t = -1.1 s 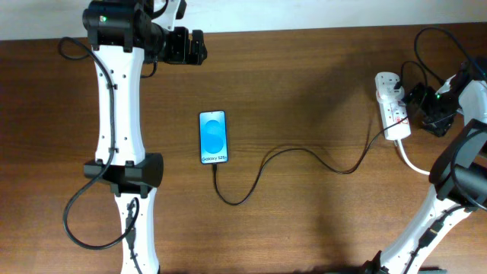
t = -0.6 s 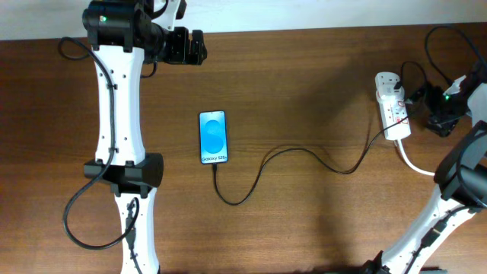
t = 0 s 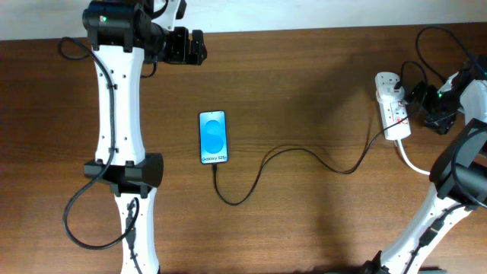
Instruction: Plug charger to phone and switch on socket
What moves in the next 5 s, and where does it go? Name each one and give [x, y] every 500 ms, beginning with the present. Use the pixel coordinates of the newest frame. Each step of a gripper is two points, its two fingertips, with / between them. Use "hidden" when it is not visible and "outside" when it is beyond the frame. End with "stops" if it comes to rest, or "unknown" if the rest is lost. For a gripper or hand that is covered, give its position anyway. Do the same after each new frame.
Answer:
robot's right gripper: [406, 96]/[429, 117] [403, 97]/[428, 118] [422, 95]/[448, 118] [455, 58]/outside [343, 72]/[385, 73] [329, 72]/[374, 68] [333, 62]/[385, 48] [345, 143]/[393, 131] [346, 161]/[391, 153] [335, 167]/[375, 159] [335, 167]/[375, 159]

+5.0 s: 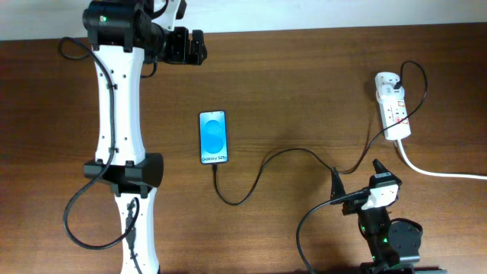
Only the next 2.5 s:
robot's left gripper: [169, 55]/[206, 54] [158, 91]/[196, 91] [129, 165]/[171, 165] [100, 169]/[145, 161] [114, 178]/[155, 171] [114, 178]/[155, 171]

